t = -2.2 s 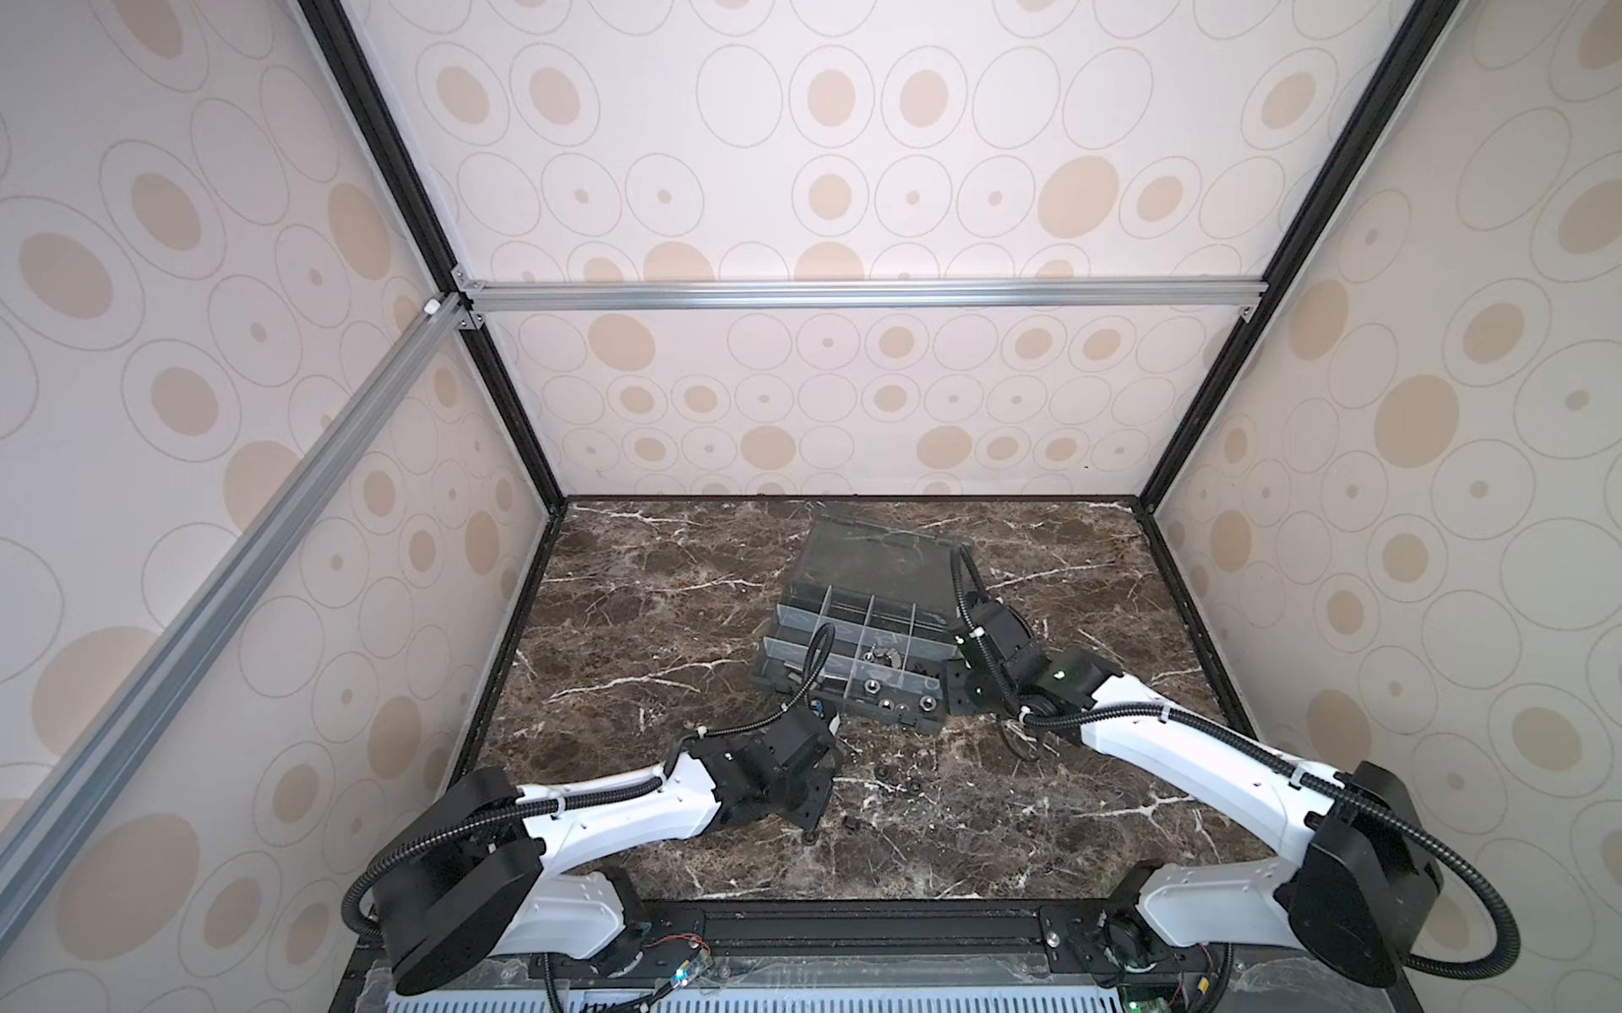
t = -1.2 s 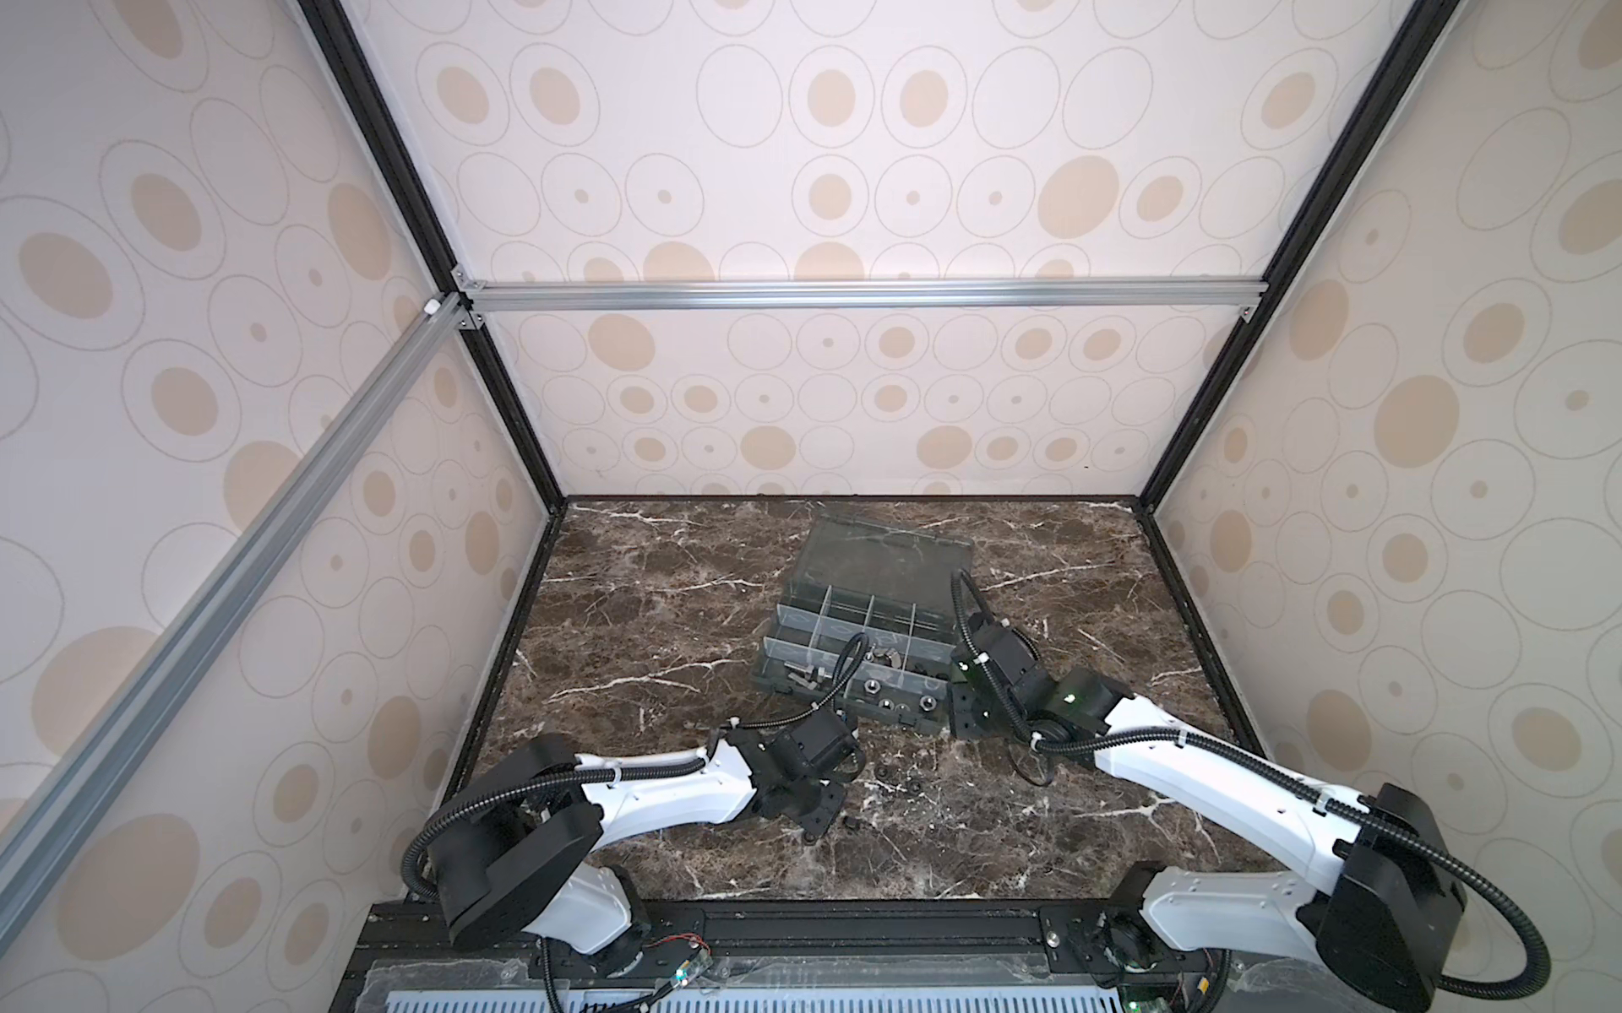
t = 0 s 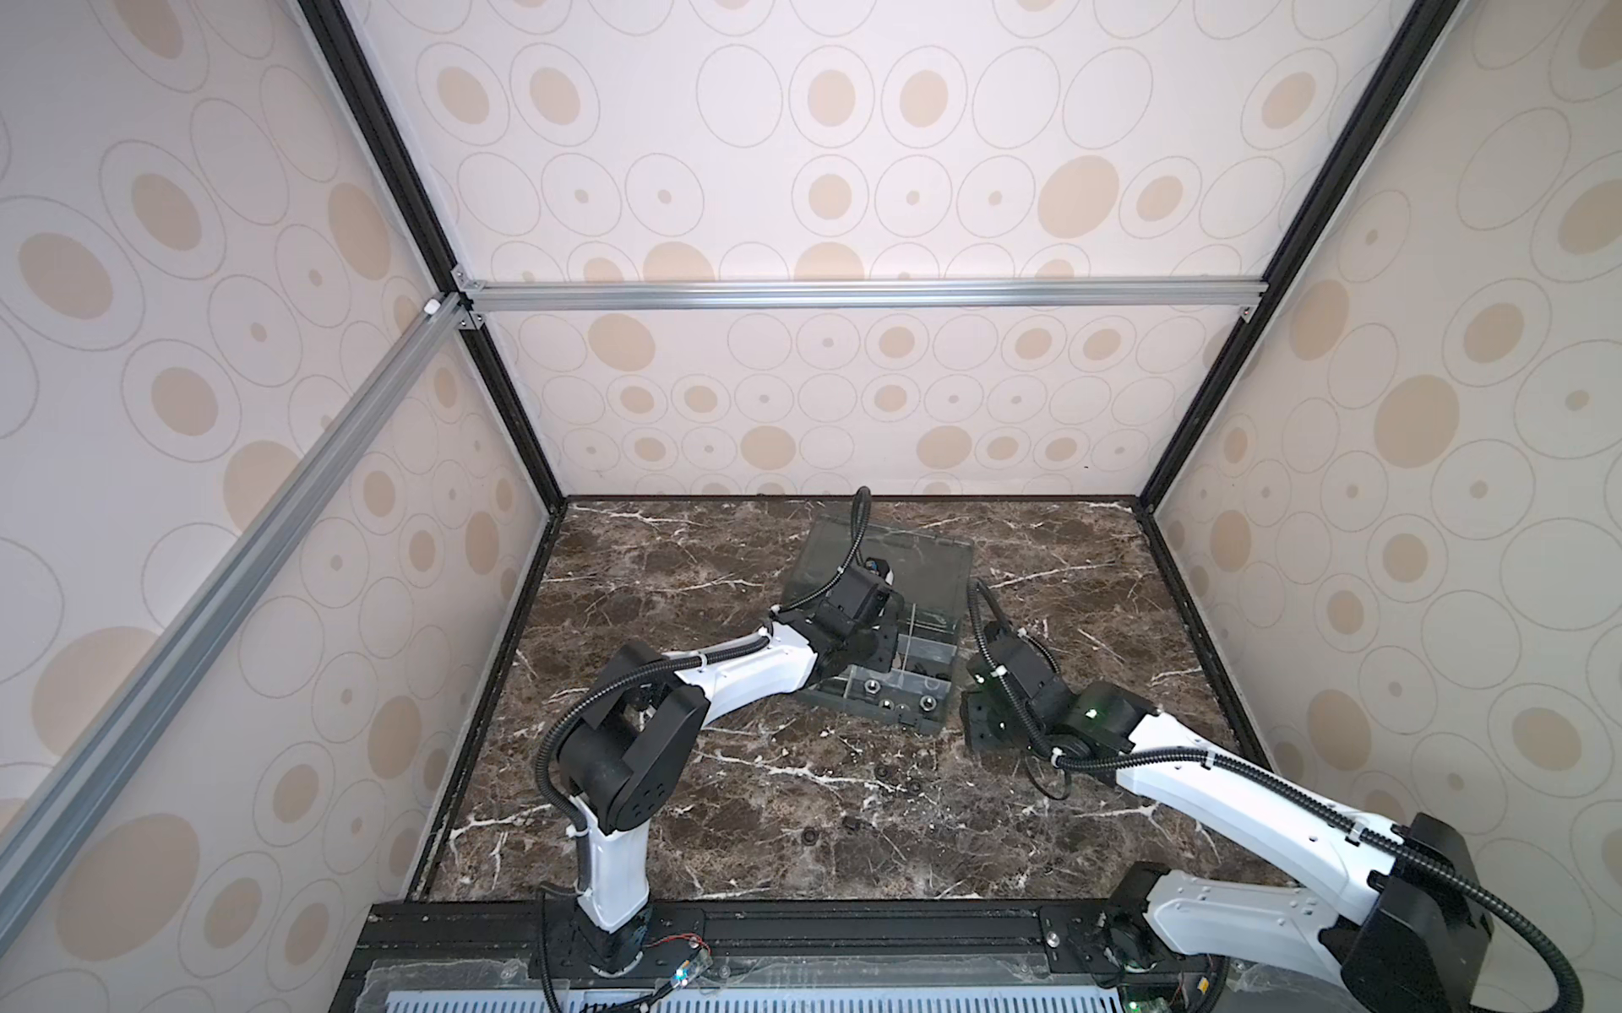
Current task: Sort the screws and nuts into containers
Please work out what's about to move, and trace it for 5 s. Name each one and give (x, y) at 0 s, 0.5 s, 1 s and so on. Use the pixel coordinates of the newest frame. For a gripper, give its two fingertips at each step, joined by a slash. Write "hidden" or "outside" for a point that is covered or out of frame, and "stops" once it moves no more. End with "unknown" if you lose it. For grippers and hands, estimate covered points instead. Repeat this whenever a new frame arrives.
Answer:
left gripper: (895, 633)/(895, 646) (897, 628)/(897, 648) (872, 641)/(874, 661) (849, 656)/(853, 676) (827, 672)/(832, 690) (810, 684)/(815, 701) (802, 690)/(807, 706) (793, 696)/(798, 712) (791, 699)/(796, 714) (791, 699)/(796, 714) (783, 712)/(788, 727)
right gripper: (968, 737)/(968, 714) (966, 739)/(966, 717) (953, 742)/(953, 719) (938, 760)/(935, 738) (924, 777)/(918, 756) (911, 792)/(903, 772) (900, 802)/(892, 785) (890, 813)/(882, 798) (884, 805)/(879, 798) (874, 767)/(869, 760) (862, 681)/(857, 674)

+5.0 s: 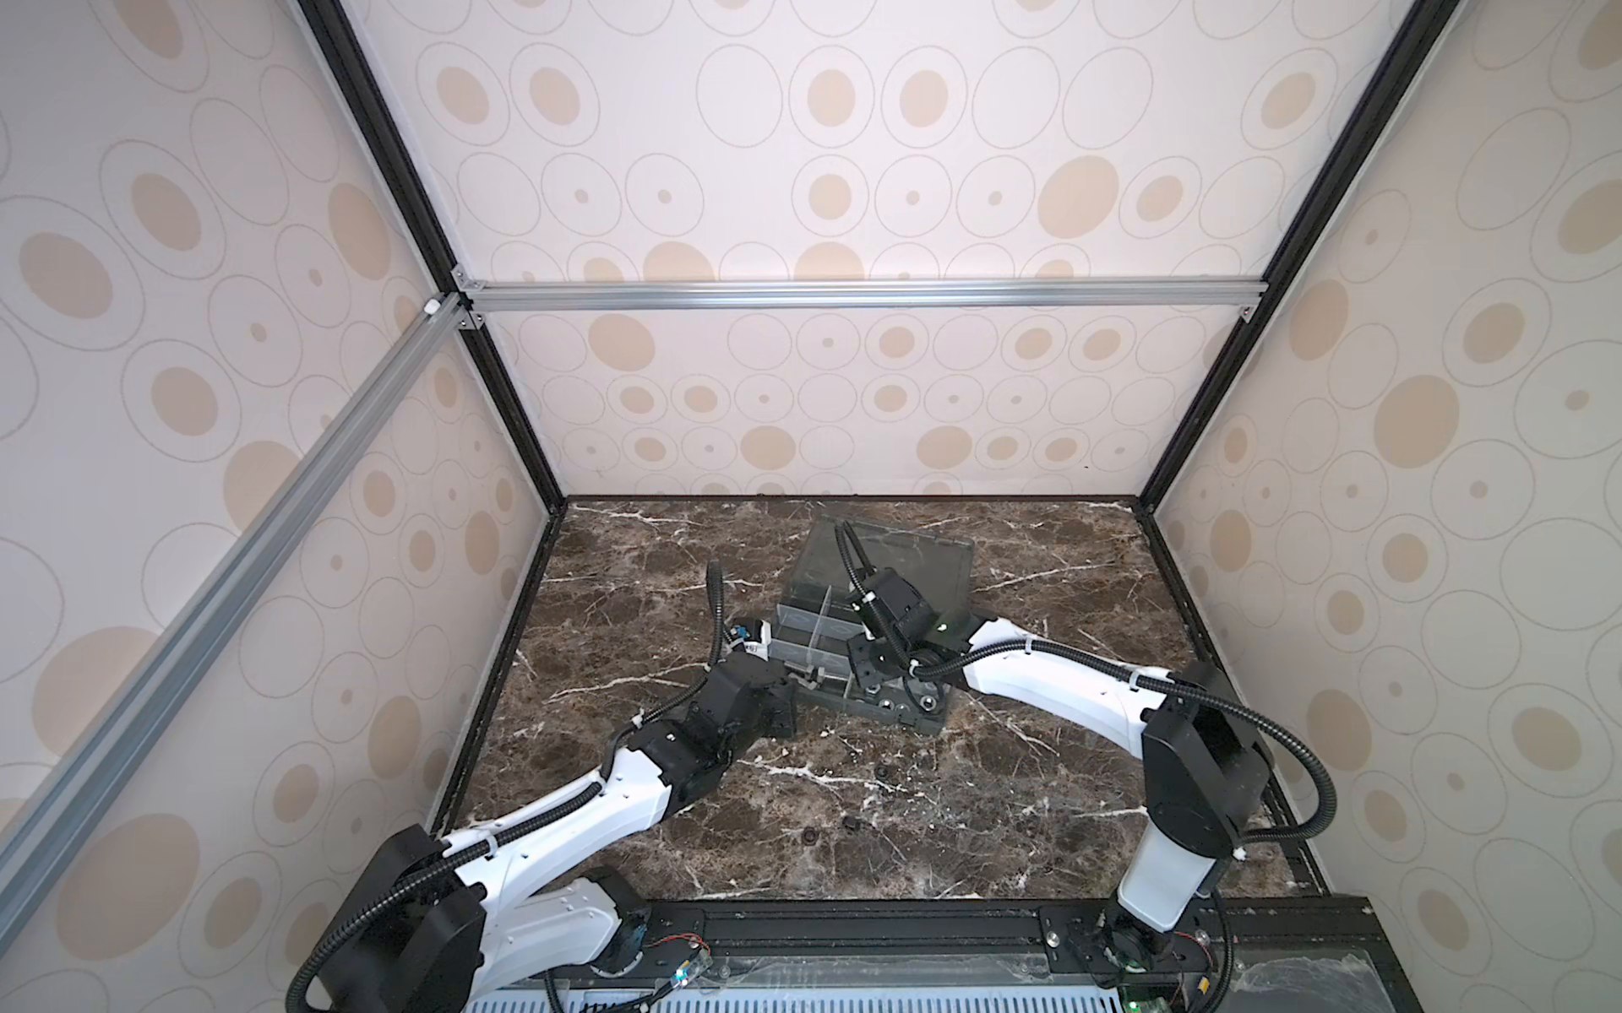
right gripper: (862, 681)/(857, 674) (843, 657)/(839, 649) (834, 648)/(830, 638) (836, 652)/(831, 637) (840, 653)/(835, 636) (863, 674)/(857, 656) (894, 715)/(886, 697) (892, 769)/(884, 751) (879, 789)/(870, 771) stops

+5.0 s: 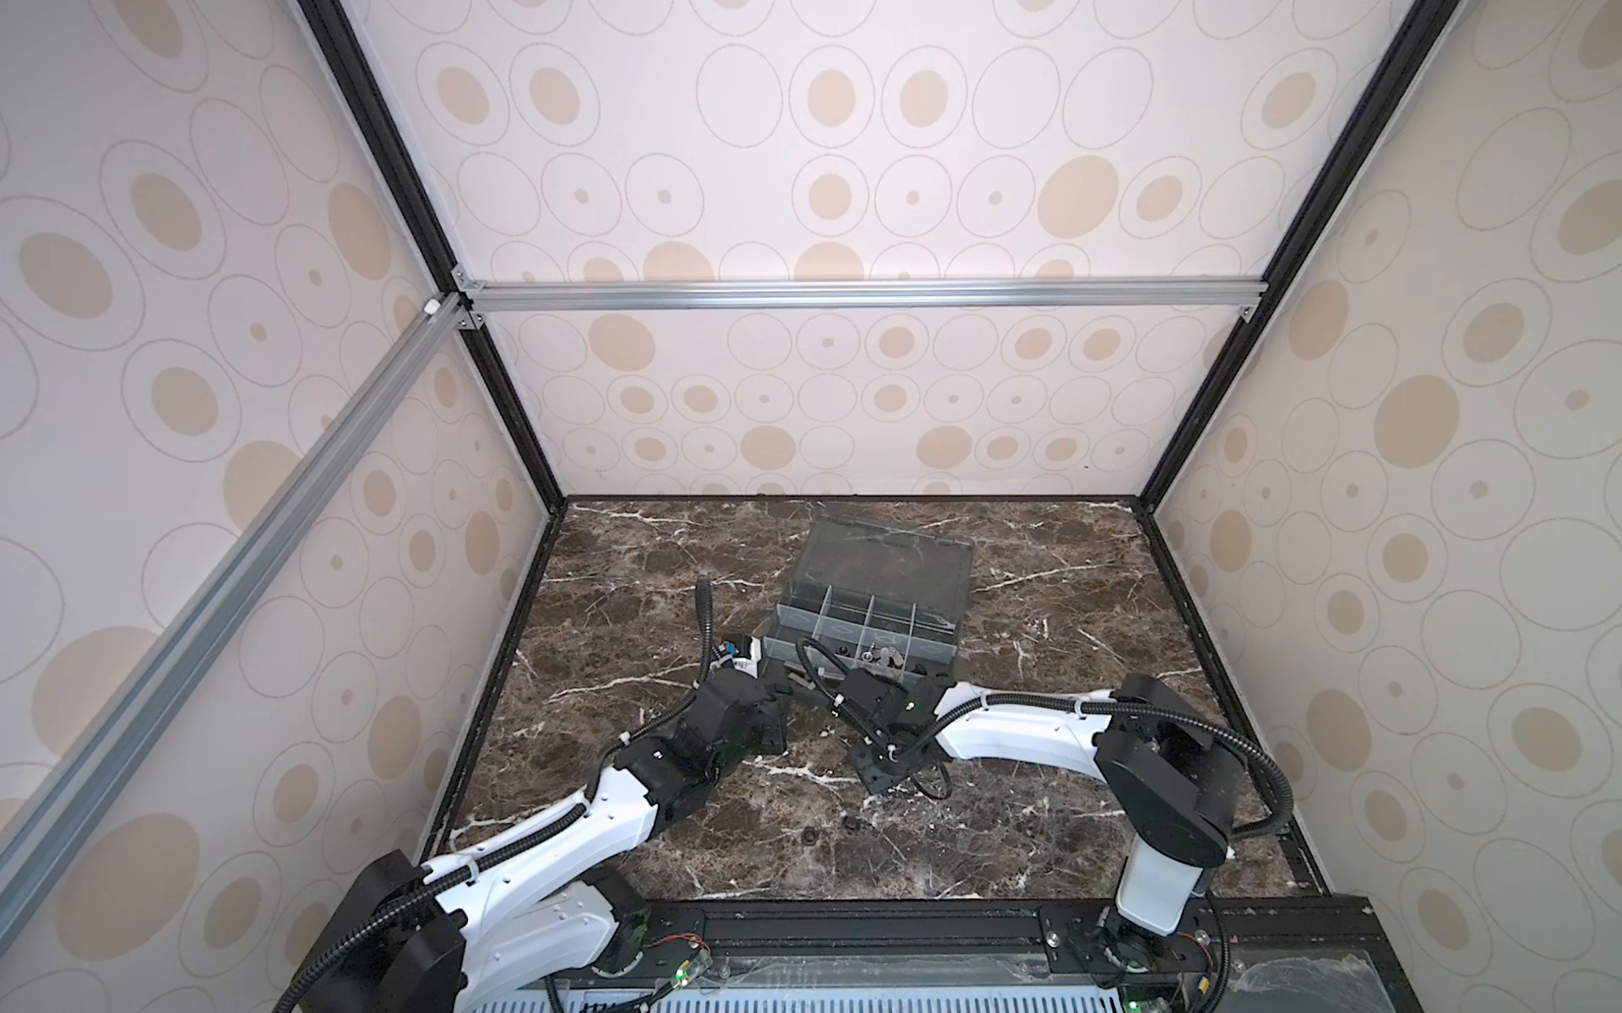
right gripper: (872, 788)/(867, 780) (861, 737)/(856, 730) (849, 691)/(844, 684) (838, 661)/(834, 654) (833, 645)/(830, 637) (829, 645)/(825, 632) (829, 648)/(824, 633) (847, 658)/(840, 641) (864, 723)/(855, 706) (865, 791)/(854, 774) (858, 823)/(846, 808)

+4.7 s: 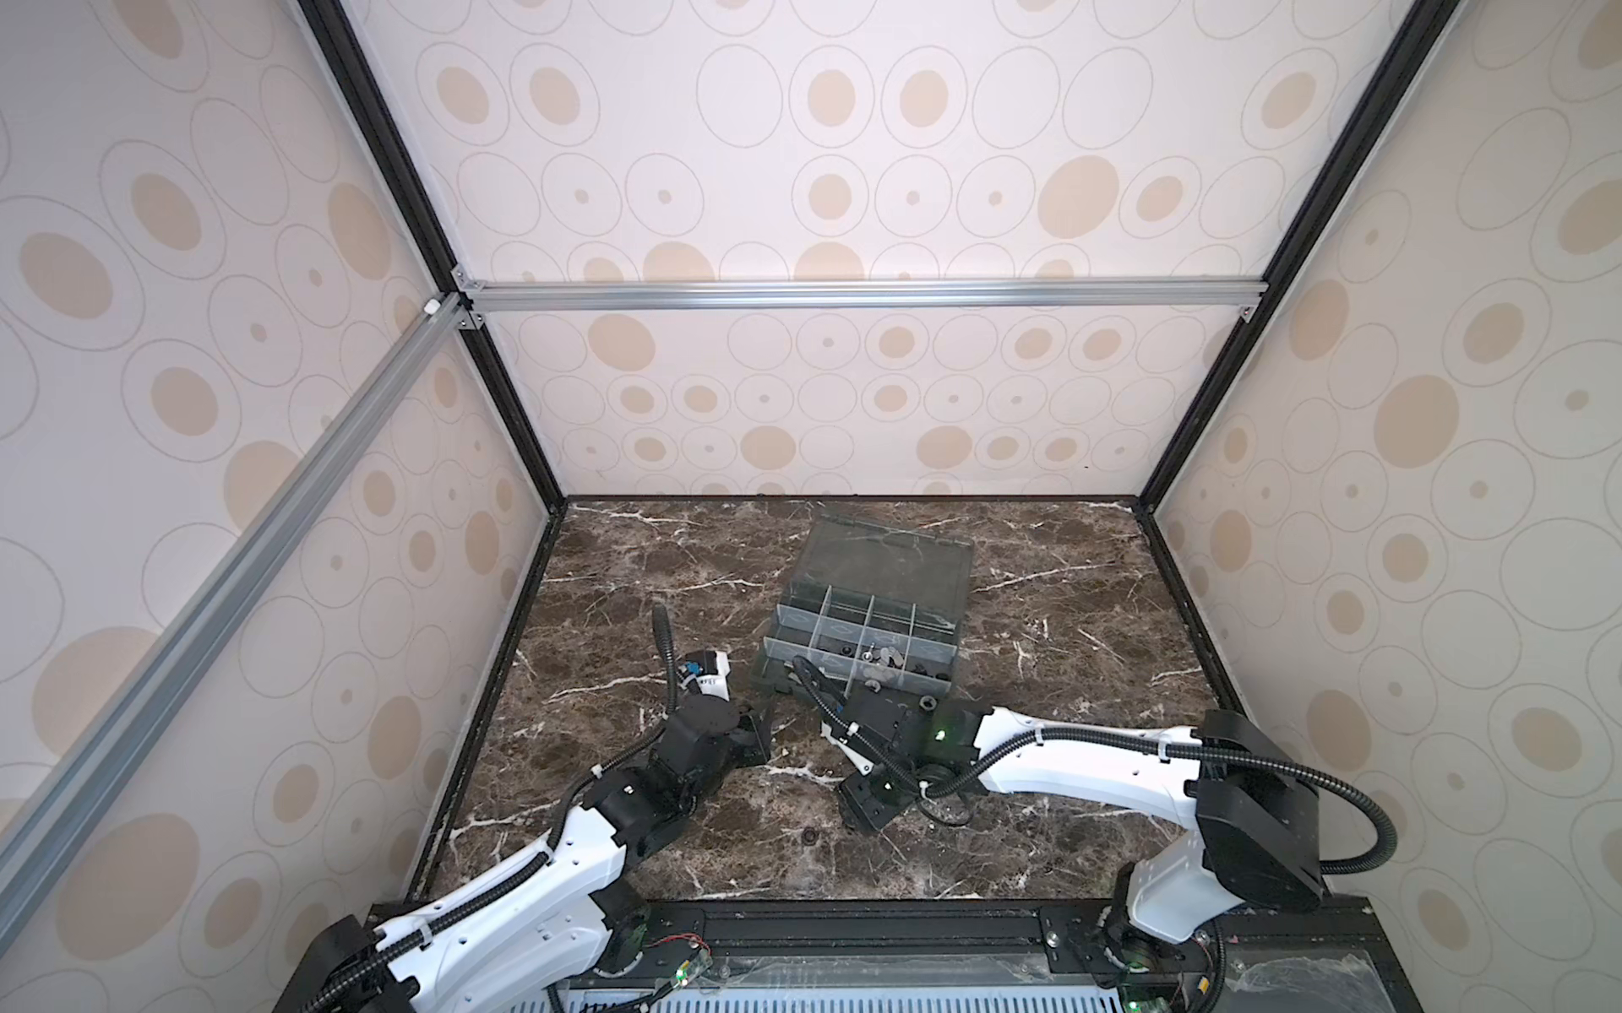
right gripper: (859, 818)/(847, 803) (858, 827)/(845, 812) (857, 831)/(844, 818) (854, 828)/(847, 821) (852, 823)/(844, 815) (846, 765)/(839, 757) (840, 707)/(834, 699) (834, 648)/(829, 641) (837, 657)/(830, 647) (841, 672)/(833, 657) (847, 717)/(837, 702)

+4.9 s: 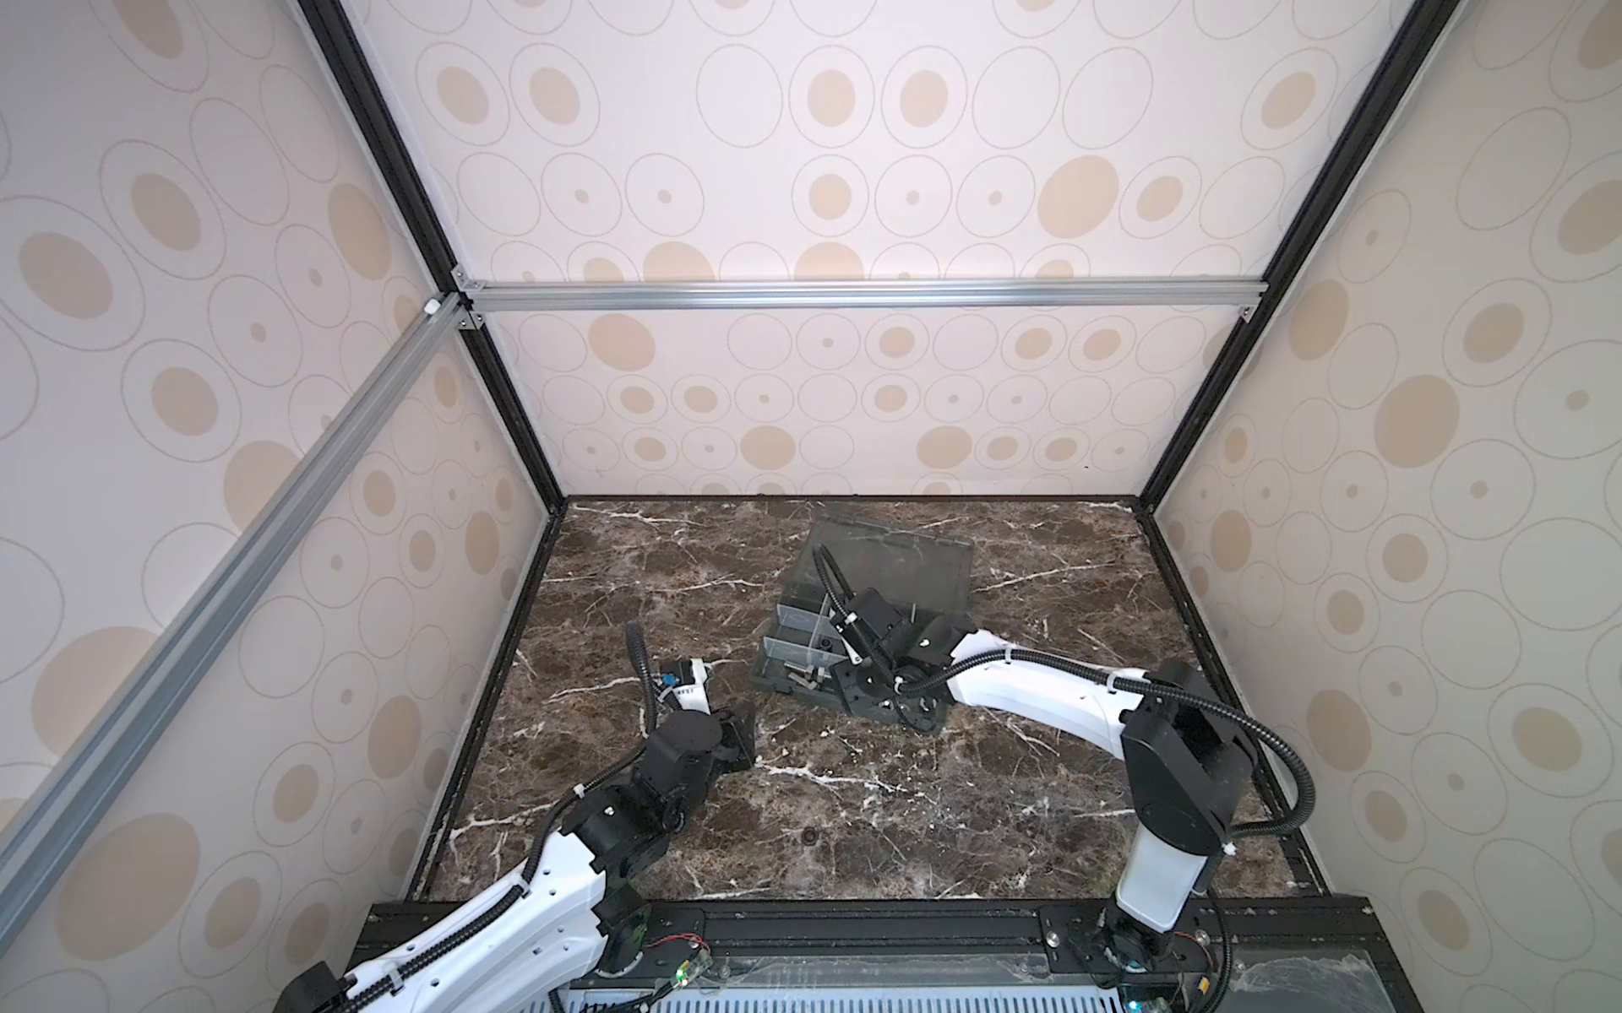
left gripper: (745, 737)/(750, 752) (732, 734)/(740, 750) (707, 727)/(717, 742) stops
right gripper: (849, 704)/(839, 689) (839, 770)/(829, 755) (821, 821)/(808, 808) (817, 835)/(804, 822) (813, 846)/(801, 833) (812, 844)/(803, 835) (812, 818)/(804, 810) (814, 755)/(806, 747) (819, 669)/(814, 661) (823, 649)/(817, 642) (826, 646)/(821, 638)

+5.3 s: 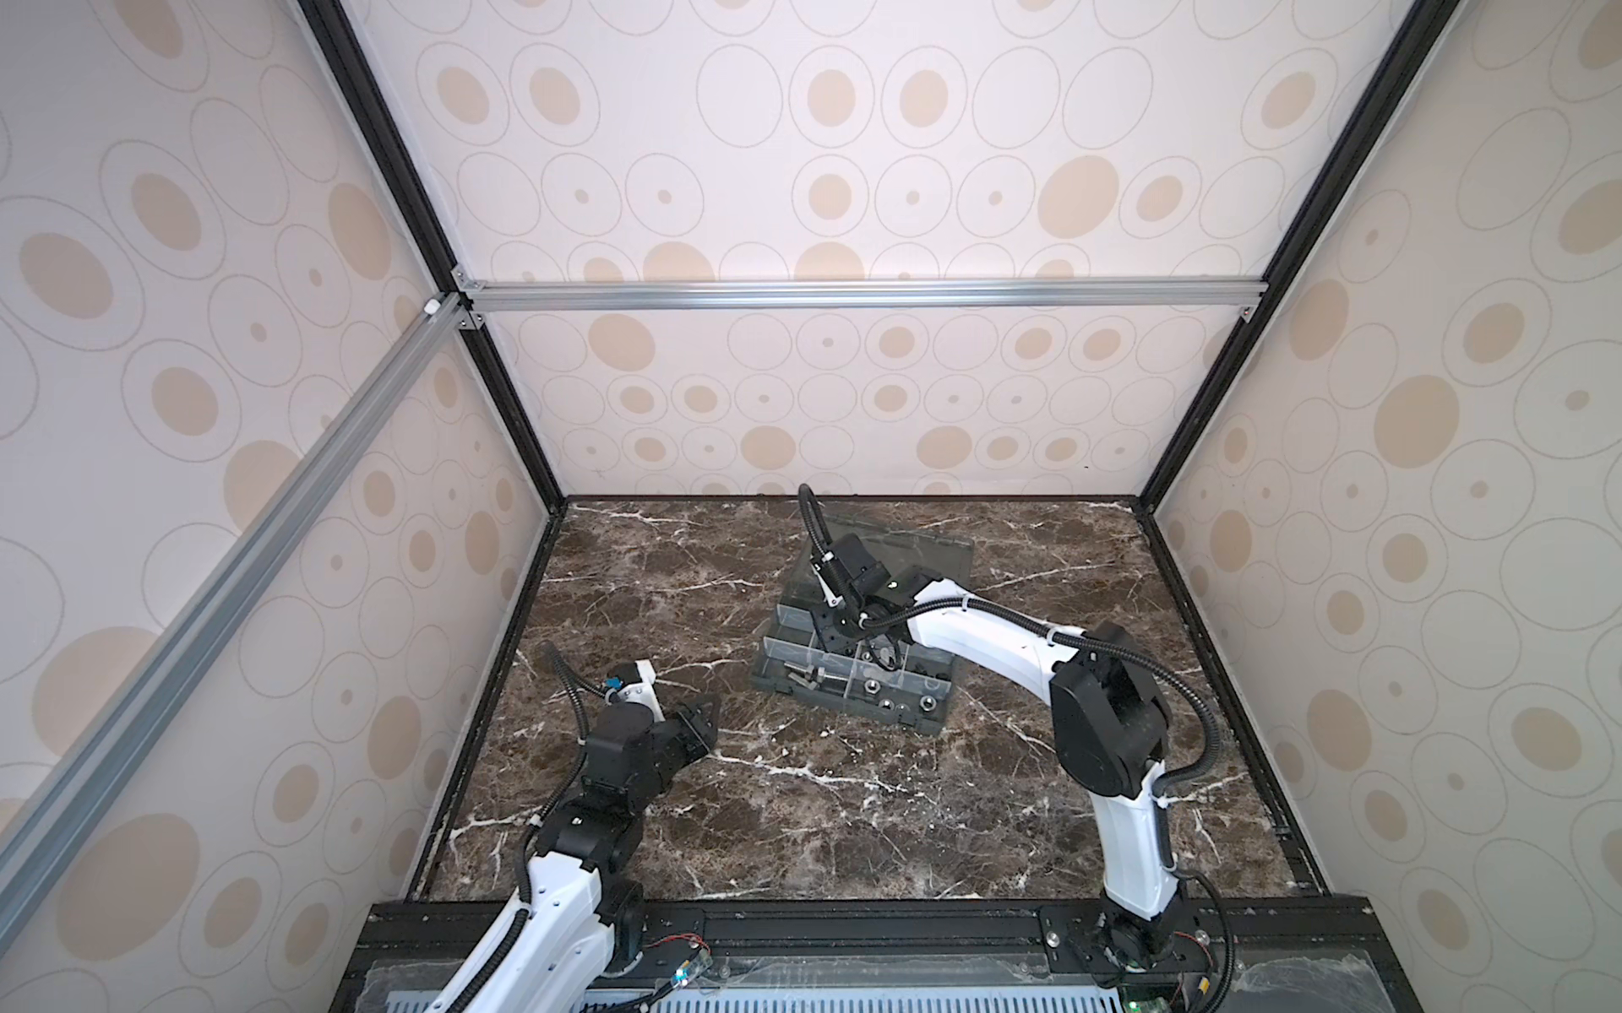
left gripper: (700, 724)/(712, 734) (689, 712)/(717, 722) (664, 676)/(707, 694) (637, 649)/(684, 643) (599, 664)/(647, 653) (586, 681)/(635, 673) (591, 676)/(642, 672) (601, 667)/(653, 665) (612, 659)/(664, 657) (620, 651)/(672, 648) (623, 646)/(674, 643)
right gripper: (826, 648)/(821, 636) (829, 651)/(824, 636) (879, 638)/(874, 610) (985, 642)/(995, 608) (1035, 668)/(1059, 636) (1042, 678)/(1080, 653) (1054, 663)/(1100, 648) (1050, 653)/(1100, 641) (1042, 646)/(1093, 635) stops

